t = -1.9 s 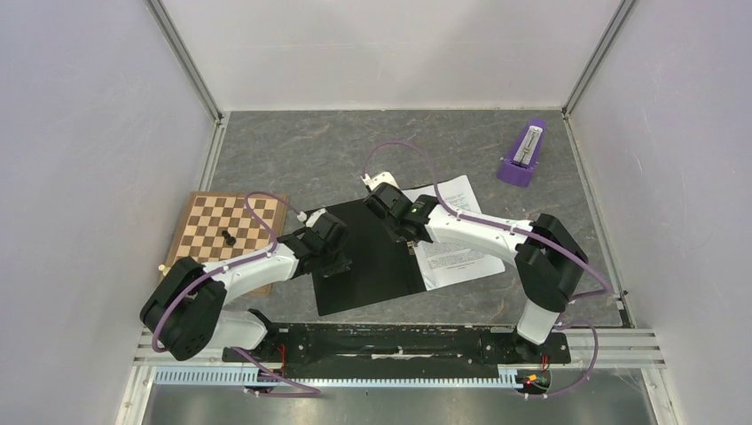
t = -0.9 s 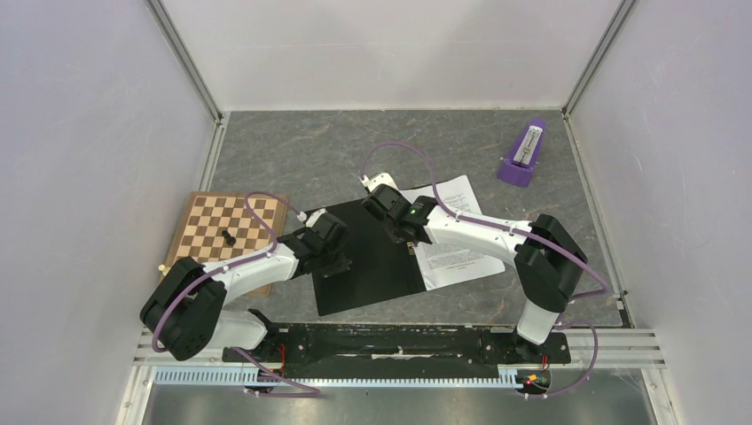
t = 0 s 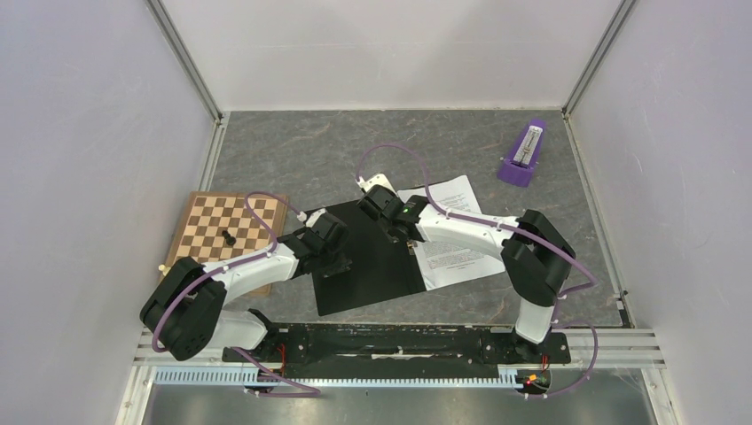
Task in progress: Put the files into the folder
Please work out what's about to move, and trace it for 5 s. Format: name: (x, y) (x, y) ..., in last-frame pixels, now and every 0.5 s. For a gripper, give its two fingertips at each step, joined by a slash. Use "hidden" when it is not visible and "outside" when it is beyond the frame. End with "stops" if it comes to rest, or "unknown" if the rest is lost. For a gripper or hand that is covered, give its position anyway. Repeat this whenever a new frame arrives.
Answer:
robot's left gripper: (347, 266)/(347, 266) (347, 266)/(347, 266) (348, 266)/(348, 266) (349, 264)/(349, 264) (349, 264)/(349, 264) (350, 263)/(350, 263) (350, 264)/(350, 264) (350, 263)/(350, 263) (351, 263)/(351, 263) (348, 264)/(348, 264) (330, 252)/(352, 244)
robot's right gripper: (400, 227)/(402, 226) (404, 230)/(406, 229) (405, 232)/(407, 231) (413, 242)/(413, 242) (413, 249)/(413, 249) (413, 250)/(413, 250) (411, 251)/(411, 251) (411, 250)/(411, 250) (406, 250)/(406, 250) (404, 241)/(409, 238) (409, 237)/(417, 233)

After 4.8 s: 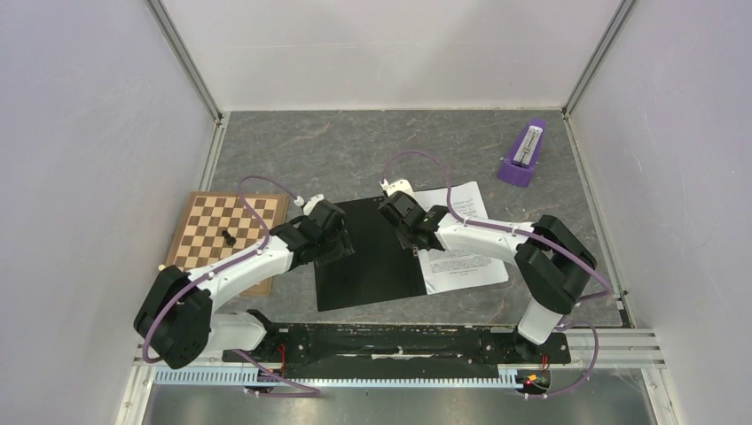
teal folder with black interior: (403, 243) (403, 243) (403, 243) (404, 242) (410, 236) (418, 228) (422, 226) (426, 225) (428, 222) stops
white printed paper sheets: (455, 236) (455, 236) (455, 236) (456, 230) (461, 220) (469, 213) (474, 210) (479, 211) (482, 209) stops
robot's left gripper: (335, 256)/(352, 249) (322, 250)/(346, 242) (316, 247)/(340, 238) (315, 246)/(340, 237) (313, 254)/(340, 243) (323, 250)/(348, 241) (329, 249)/(353, 240) (338, 244)/(359, 238) (339, 241)/(359, 235) (341, 240)/(361, 234) (347, 236)/(364, 230)
robot's right gripper: (408, 235)/(416, 231) (409, 238)/(415, 235) (410, 236)/(412, 235) (411, 234)/(412, 234) (415, 223)/(416, 222) (425, 215)/(426, 215) (429, 211)/(430, 211) (435, 212)/(436, 211) (437, 207)/(438, 207) (438, 205)/(440, 205) (443, 205)/(444, 204)

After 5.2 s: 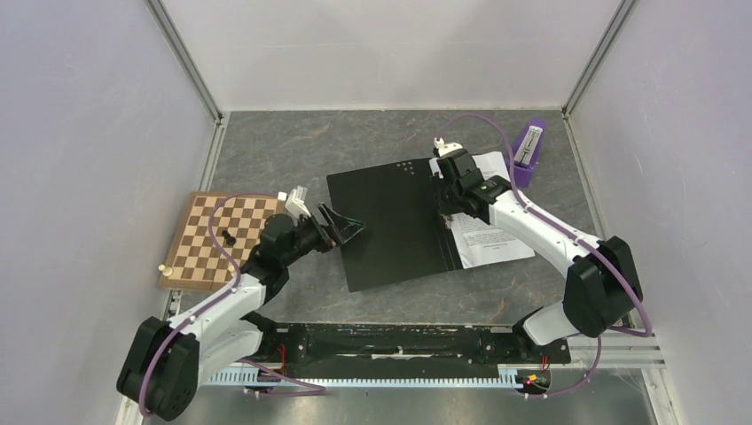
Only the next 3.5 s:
teal folder with black interior: (429, 218) (420, 229) (396, 242) (401, 241) (420, 241) (434, 240) (437, 244) (437, 245)
white printed paper sheets: (484, 210) (470, 231) (439, 245) (438, 245) (438, 245) (438, 245) hidden hidden
robot's left gripper: (348, 231)/(363, 224) (346, 216)/(365, 206) (330, 220)/(355, 212) (334, 214)/(360, 208) (371, 204)/(394, 200) (426, 211)/(446, 209) (434, 216)/(454, 214) (386, 215)/(412, 214)
robot's right gripper: (441, 205)/(443, 205) (427, 223)/(428, 223) (391, 239)/(395, 239) (388, 222)/(407, 222) (430, 198)/(456, 200) (467, 186)/(500, 190) (471, 200)/(505, 203) (456, 219)/(490, 220)

